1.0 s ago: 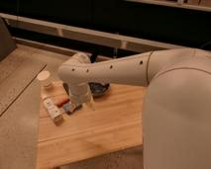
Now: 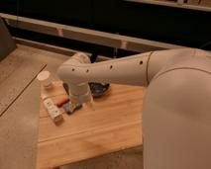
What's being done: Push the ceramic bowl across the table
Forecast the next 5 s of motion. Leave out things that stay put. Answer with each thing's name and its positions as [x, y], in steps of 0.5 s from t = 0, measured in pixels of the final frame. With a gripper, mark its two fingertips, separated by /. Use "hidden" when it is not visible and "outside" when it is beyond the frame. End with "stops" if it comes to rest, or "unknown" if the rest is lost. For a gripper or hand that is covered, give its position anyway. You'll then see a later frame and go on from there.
robot's right gripper: [73, 113]/[93, 110] [73, 113]/[93, 110] [75, 107]/[84, 106] [81, 104]/[82, 104] [87, 100]/[89, 100] [92, 93]/[93, 93] [94, 95]/[95, 96] [94, 95]/[95, 96] [92, 100]/[93, 101] [97, 102]/[98, 103] [100, 100]/[101, 100]

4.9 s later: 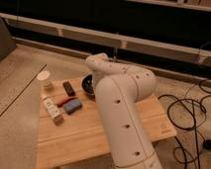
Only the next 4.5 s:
dark ceramic bowl: [95, 85] [93, 79] [93, 78] [92, 77] [92, 76] [92, 76] [92, 76] [91, 75] [90, 72] hidden
robot's right gripper: [100, 102]/[101, 102] [94, 90]/[95, 90] [84, 86]/[85, 86] [91, 96]/[92, 96] [94, 87]/[95, 87] [93, 85]/[94, 85] [98, 86]/[99, 86] [97, 88]/[98, 87] [95, 80]/[96, 80] [87, 71]/[88, 70]

